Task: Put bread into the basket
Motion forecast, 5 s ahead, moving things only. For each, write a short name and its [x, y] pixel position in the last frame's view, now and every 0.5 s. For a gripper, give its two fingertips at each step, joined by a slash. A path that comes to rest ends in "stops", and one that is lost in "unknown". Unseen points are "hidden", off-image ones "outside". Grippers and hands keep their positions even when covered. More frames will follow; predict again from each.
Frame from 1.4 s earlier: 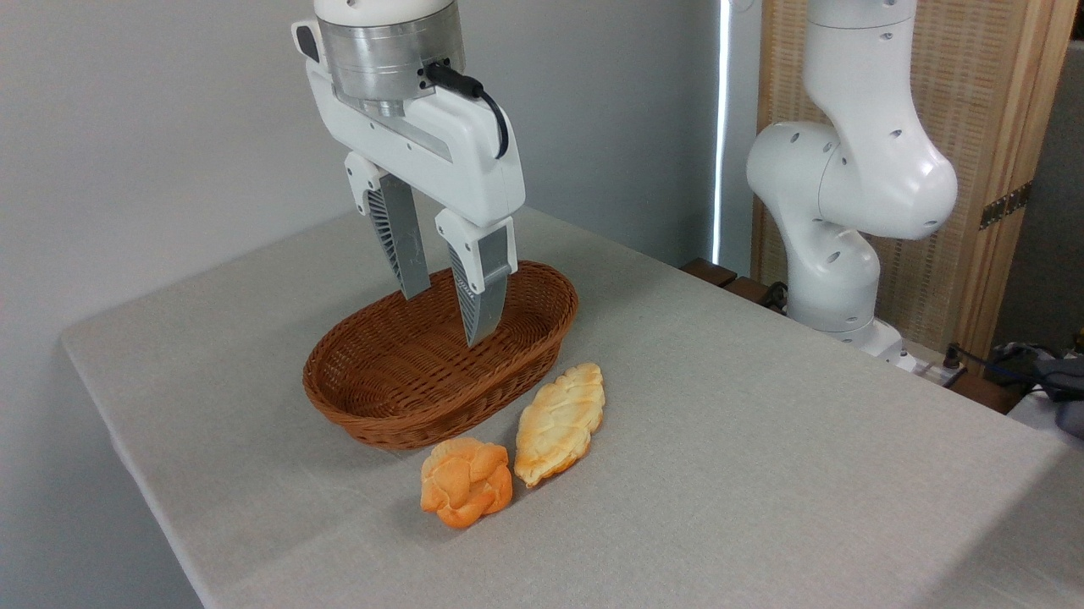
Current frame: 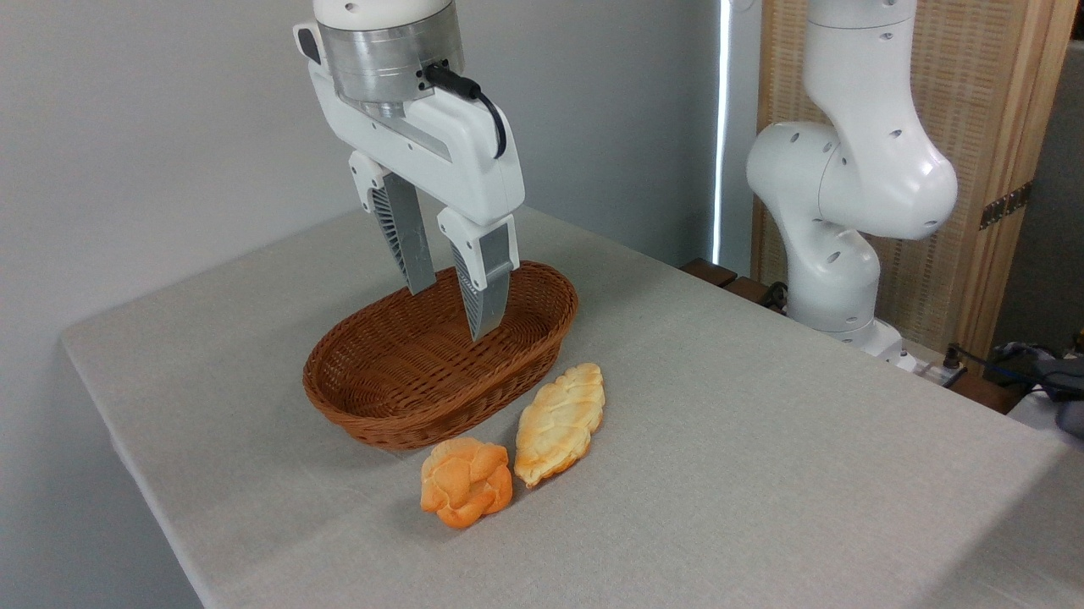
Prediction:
orange knotted bread roll: [466, 482] [466, 482] [466, 482] [466, 482] [466, 482] [466, 482] [466, 482] [464, 481] [449, 462] [405, 388] [389, 339]
robot gripper: [474, 342]/[415, 294] [479, 338]/[425, 289] [483, 413]/[440, 355] [490, 460]/[457, 403] [467, 496]/[454, 438] [462, 510]/[463, 451] [469, 513]/[474, 457] [466, 503]/[470, 462] [451, 477]/[452, 441] [412, 401]/[401, 369] [395, 357]/[372, 324]

